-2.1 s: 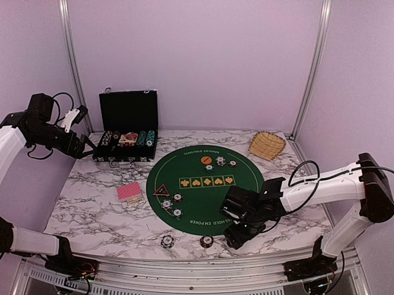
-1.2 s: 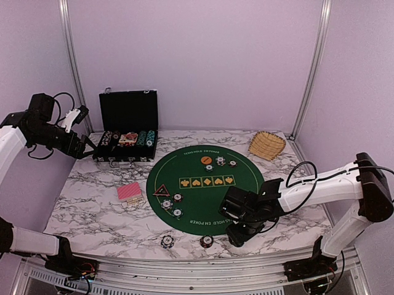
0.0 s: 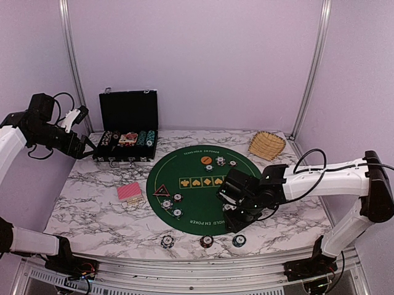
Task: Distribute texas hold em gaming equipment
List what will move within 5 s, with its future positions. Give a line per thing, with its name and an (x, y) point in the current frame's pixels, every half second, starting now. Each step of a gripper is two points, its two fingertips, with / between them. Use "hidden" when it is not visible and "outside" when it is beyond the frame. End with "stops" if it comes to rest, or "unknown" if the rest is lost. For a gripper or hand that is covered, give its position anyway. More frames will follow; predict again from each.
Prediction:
robot's left gripper: (81, 144)/(97, 151) (80, 144)/(95, 151) (80, 145)/(95, 154) (86, 157)/(100, 169) (96, 175)/(107, 190) (109, 183)/(116, 202) (117, 184)/(122, 203) stops
robot's right gripper: (227, 228)/(236, 223) (215, 218)/(223, 213) (210, 220)/(219, 215) (209, 220)/(220, 213) (191, 201)/(213, 190) (181, 194)/(203, 186) (179, 189)/(201, 184) (183, 189)/(205, 184) (186, 190)/(208, 186) (188, 190)/(210, 186) (189, 192)/(211, 188)

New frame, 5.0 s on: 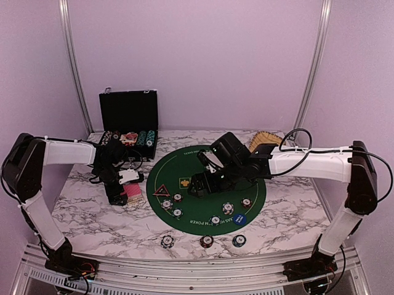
red-backed card deck: (129, 192) (129, 191) (129, 191) (129, 190) (129, 189) (129, 188) (130, 188) (133, 187) (137, 184) (139, 184) (141, 183)
red-backed playing card: (129, 191) (129, 190) (129, 189) (129, 189) (129, 188) (129, 187) (130, 186) (133, 185) (137, 183) (139, 182) (141, 182)
robot's left gripper: (118, 185)/(124, 204) (118, 185)/(124, 204) (120, 186)/(124, 202) (120, 188)/(123, 201) (119, 187)/(123, 201) (119, 186)/(122, 199) (120, 187)/(123, 200) (123, 183)/(127, 197) (127, 181)/(130, 195) (130, 180)/(133, 195) (131, 180)/(134, 195)
robot's right gripper: (189, 192)/(211, 188) (189, 192)/(211, 188) (189, 192)/(211, 188) (188, 192)/(210, 188) (187, 192)/(208, 189) (184, 191)/(205, 189) (183, 191)/(203, 190) (175, 191)/(193, 193) (158, 183)/(170, 193) (152, 178)/(159, 190) (148, 178)/(154, 189)

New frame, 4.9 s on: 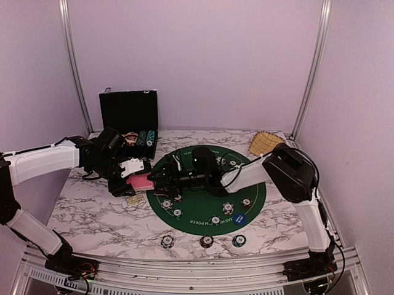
robot's left gripper: (131, 179)/(134, 195) (132, 179)/(134, 194) (132, 179)/(135, 194) (137, 171)/(141, 195) (141, 175)/(141, 199) (140, 179)/(139, 202) (142, 181)/(141, 200) (142, 181)/(142, 200) (142, 183)/(142, 199) (142, 183)/(142, 199) (143, 179)/(144, 200)
robot's right gripper: (149, 178)/(155, 189) (144, 179)/(148, 188) (142, 182)/(144, 185) (143, 182)/(143, 185) (142, 185)/(143, 188) stops

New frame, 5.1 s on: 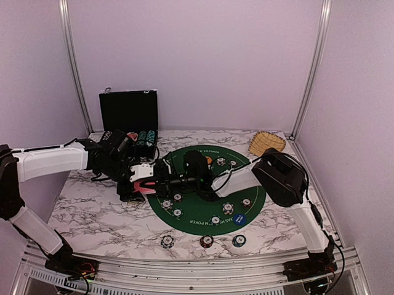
robot's right gripper: (141, 186)/(142, 188) (141, 186)/(142, 188) (142, 186)/(143, 189) (142, 187)/(143, 189) (141, 186)/(144, 193) (141, 185)/(145, 194) (143, 184)/(148, 192) (144, 182)/(149, 190) (147, 186)/(151, 192) (151, 184)/(154, 190) (152, 184)/(156, 190)

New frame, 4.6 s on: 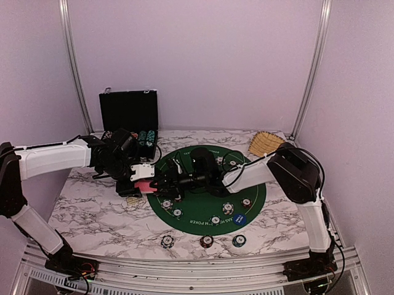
red-backed card deck: (145, 186) (145, 187) (145, 187) (145, 187) (145, 187) (145, 187) (145, 187) (143, 186) (136, 186) stops
red-backed playing card: (145, 186) (146, 186) (146, 186) (146, 186) (146, 186) (147, 187) (149, 187) (156, 182) (163, 172) (163, 177) (163, 175)
robot's left gripper: (141, 180)/(141, 196) (140, 182)/(141, 197) (140, 182)/(140, 197) (139, 182)/(140, 197) (139, 182)/(140, 197) (139, 181)/(140, 197) (139, 181)/(140, 197) (137, 180)/(138, 196) (132, 180)/(133, 195) stops
robot's right gripper: (151, 185)/(155, 190) (152, 184)/(155, 190) (155, 187)/(156, 190) (156, 184)/(157, 186) (155, 185)/(156, 187) (155, 185)/(155, 185) (160, 190)/(160, 190) (168, 183)/(168, 183) (174, 169)/(174, 169) (173, 176)/(173, 176) (174, 176)/(176, 178)

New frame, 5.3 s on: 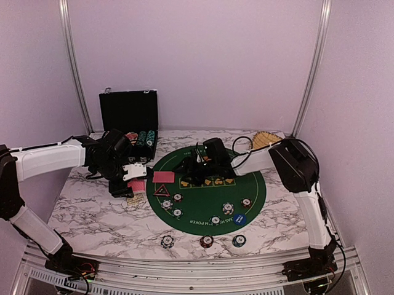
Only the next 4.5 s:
red-backed card deck: (134, 186) (137, 182) (139, 180) (142, 179) (143, 180) (145, 181) (145, 183) (146, 184) stops
robot's left gripper: (131, 181)/(132, 196) (134, 177)/(135, 192) (136, 176)/(137, 192) (138, 175)/(140, 191) (139, 176)/(141, 192) (141, 178)/(143, 194) (142, 178)/(143, 195) (143, 178)/(144, 198) stops
robot's right gripper: (174, 170)/(183, 179) (165, 171)/(177, 183) (152, 177)/(160, 190) (149, 181)/(154, 192) (146, 180)/(150, 191) (141, 180)/(144, 188) (142, 183)/(142, 185) (142, 183)/(143, 185) (144, 186)/(144, 188) (144, 186)/(144, 188)

